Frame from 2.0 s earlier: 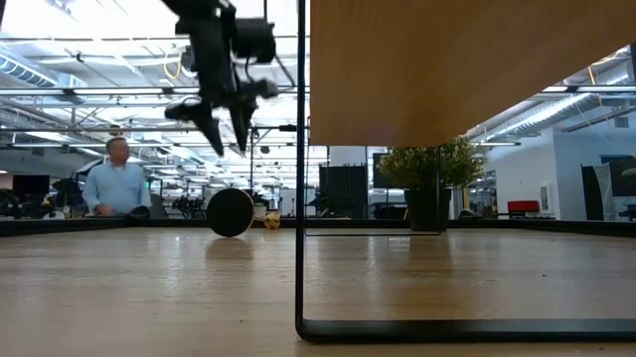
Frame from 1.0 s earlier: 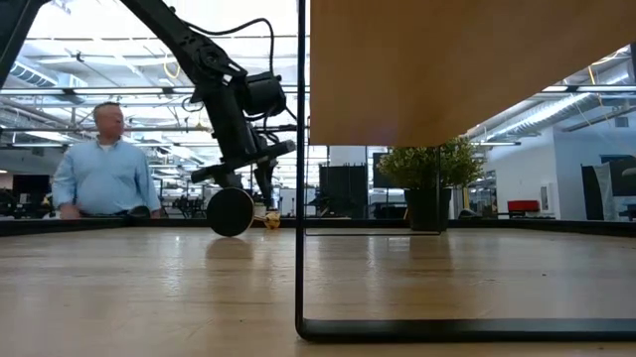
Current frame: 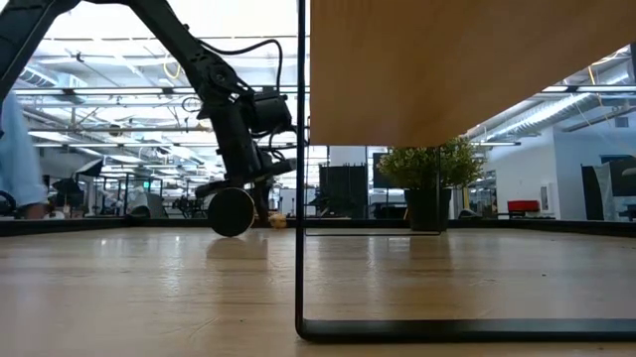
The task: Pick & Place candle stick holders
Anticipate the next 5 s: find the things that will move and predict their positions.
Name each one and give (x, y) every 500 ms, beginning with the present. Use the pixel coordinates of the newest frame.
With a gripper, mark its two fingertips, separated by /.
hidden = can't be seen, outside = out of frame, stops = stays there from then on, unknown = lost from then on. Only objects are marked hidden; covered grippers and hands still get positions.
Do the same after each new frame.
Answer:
wooden candlestick holder with round black base: (243, 214) (224, 137) hidden hidden hidden hidden hidden hidden hidden hidden hidden
robot's left gripper: (260, 229)/(267, 227) (258, 147)/(259, 147) outside outside outside outside outside outside outside outside outside

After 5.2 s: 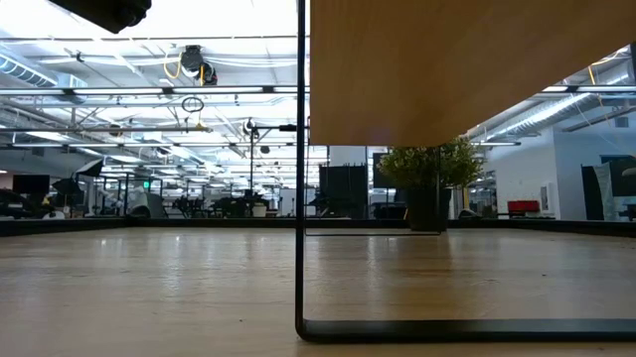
robot's left gripper: outside outside outside outside outside outside outside (75, 62)/(69, 23) outside outside outside

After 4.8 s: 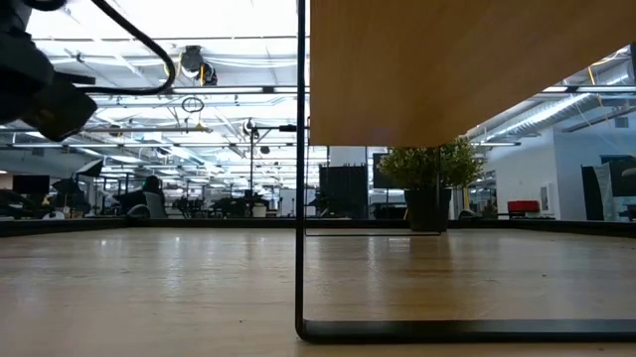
short speckled wooden candle holder: hidden hidden hidden hidden (116, 228) (116, 228) (117, 228) (124, 227) (135, 217) (195, 33) hidden
robot's left gripper: outside outside outside outside (84, 42)/(90, 26) (89, 179)/(100, 149) (113, 210)/(130, 201) (110, 241)/(123, 237) (127, 233)/(140, 227) (190, 72)/(212, 31) outside

